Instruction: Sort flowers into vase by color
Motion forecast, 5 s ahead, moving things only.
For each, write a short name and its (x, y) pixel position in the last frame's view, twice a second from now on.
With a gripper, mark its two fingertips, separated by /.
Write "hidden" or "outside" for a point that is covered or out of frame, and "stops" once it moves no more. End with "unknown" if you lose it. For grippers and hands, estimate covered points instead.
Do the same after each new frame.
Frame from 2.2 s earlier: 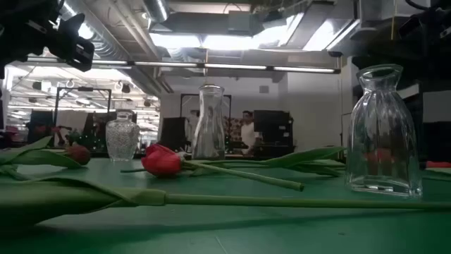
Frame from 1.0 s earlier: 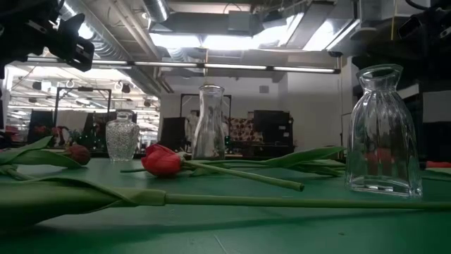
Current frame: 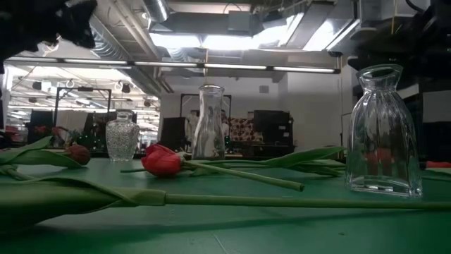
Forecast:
dark red tulip: (345, 159) (345, 159) (345, 159) (345, 159) (345, 159) (345, 159) (345, 159) (339, 157) (312, 136) (279, 101) (264, 76)
robot's left gripper: outside outside outside (123, 29)/(121, 15) (139, 30)/(139, 19) (141, 36)/(141, 25) (140, 37)/(141, 27) (140, 37)/(141, 27) stops
robot's right gripper: (337, 58)/(330, 71) (331, 71)/(327, 81) (329, 72)/(331, 81) (326, 95)/(332, 99) (314, 134)/(325, 133) (305, 149)/(317, 146) (303, 165)/(315, 163) (309, 166)/(309, 166) (274, 130)/(275, 130) (248, 86)/(248, 86) (237, 60)/(237, 60)

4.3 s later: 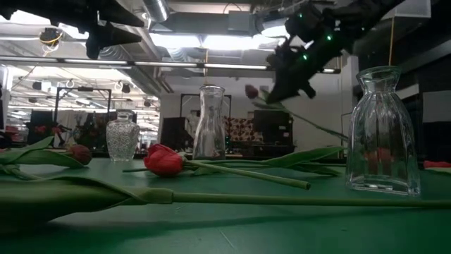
dark red tulip: (285, 111) (270, 86) (255, 61) (227, 36) (198, 29) (171, 32) (154, 42) (159, 46) (154, 51) (149, 56) (146, 63)
robot's left gripper: (139, 40)/(142, 29) (139, 40)/(142, 29) (139, 41)/(142, 29) (133, 27)/(136, 15) (126, 21)/(129, 9) (123, 18)/(125, 6) (114, 13)/(116, 1) stops
robot's right gripper: (254, 100)/(254, 100) (243, 71)/(243, 71) (232, 44)/(232, 44) (214, 11)/(214, 11) (190, 8)/(190, 8) (170, 9)/(170, 9) (161, 21)/(161, 21) (164, 22)/(164, 22) (158, 22)/(158, 22) (153, 28)/(153, 28) (140, 49)/(141, 51)

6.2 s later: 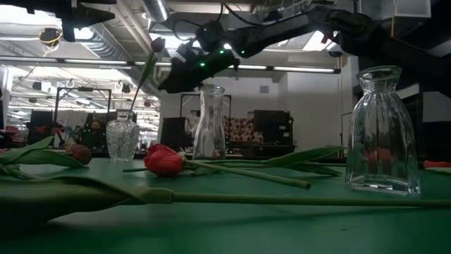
dark red tulip: (42, 156) (42, 156) (42, 156) (42, 156) (42, 156) (41, 156) (41, 157) (46, 158) (60, 149) (81, 120) (99, 84)
robot's left gripper: (114, 16)/(116, 4) (118, 52)/(121, 42) (127, 83)/(133, 73) (90, 103)/(103, 100) (46, 128)/(63, 130) (40, 141)/(58, 142) (39, 153)/(58, 155) (47, 156)/(57, 156) (59, 154)/(60, 154) (122, 88)/(122, 87) (133, 33)/(133, 33)
robot's right gripper: (159, 83)/(167, 87) (209, 63)/(212, 66) (243, 26)/(246, 26) (256, 12)/(260, 12) (256, 12)/(260, 13) (256, 12)/(259, 13) (256, 12)/(260, 14) (256, 13)/(260, 14) (255, 11)/(259, 13) (255, 9)/(259, 11) outside/(265, 2)

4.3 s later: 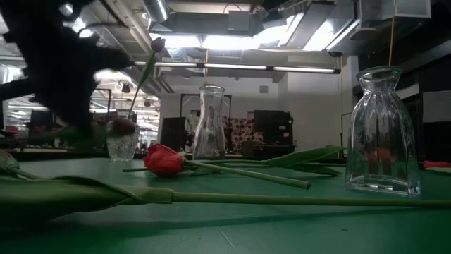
dark red tulip: (74, 135) (92, 99) (109, 63) (124, 22) (123, 12) (120, 8) (120, 23) (123, 41) (126, 60) (129, 75) (124, 84)
robot's left gripper: (94, 127)/(95, 127) (133, 35)/(133, 34) (132, 37)/(132, 37) (131, 5)/(132, 5) outside outside (121, 4)/(121, 4) (124, 23)/(124, 23) (127, 40)/(127, 40) (133, 54)/(134, 54) (124, 67)/(125, 67)
robot's right gripper: (255, 10)/(258, 12) outside/(264, 3) stops

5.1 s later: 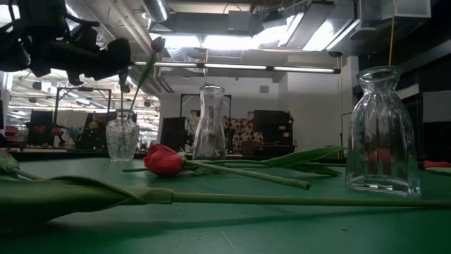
dark red tulip: (143, 81) (136, 78) (135, 76) (140, 76) stops
robot's left gripper: (123, 69)/(124, 69) (118, 69)/(123, 68) (117, 76)/(125, 75) (124, 70)/(132, 70) (120, 71)/(127, 68) (125, 65)/(129, 59) (124, 60)/(128, 53) stops
robot's right gripper: outside/(264, 2) outside/(264, 1) outside/(264, 2) outside/(265, 3) (265, 1)/(266, 6) (281, 30)/(280, 41) (303, 109)/(315, 110) (312, 121)/(329, 122) (279, 98)/(284, 107) (257, 120)/(258, 125) (248, 136)/(248, 137)

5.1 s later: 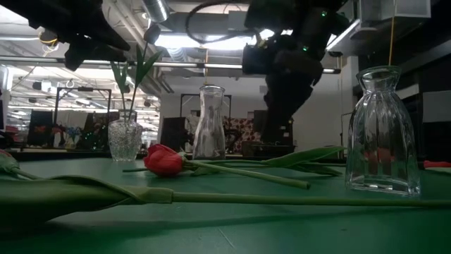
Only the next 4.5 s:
dark red tulip: (289, 162) (289, 162) (283, 163) (277, 159) (280, 148) (285, 92) (290, 62) (282, 37) (273, 11) (244, 1)
dark tulip with long stem: (218, 169) (218, 169) (220, 168) (219, 163) (211, 153) (199, 114) (195, 108) (207, 131) (220, 154) (229, 162)
robot's left gripper: (125, 61)/(129, 52) (127, 65)/(130, 57) (127, 65)/(130, 57) (127, 65)/(130, 57) (127, 65)/(130, 57) (128, 64)/(131, 55) (133, 53)/(136, 44) (137, 45)/(140, 35) (144, 25)/(145, 13) outside
robot's right gripper: (249, 140)/(249, 141) (249, 154)/(248, 154) (253, 168)/(251, 166) (256, 169)/(256, 169) (259, 147)/(259, 147) (269, 100)/(268, 100) (275, 70)/(275, 70) (262, 45)/(262, 44) (258, 20)/(258, 20) (242, 11)/(241, 10)

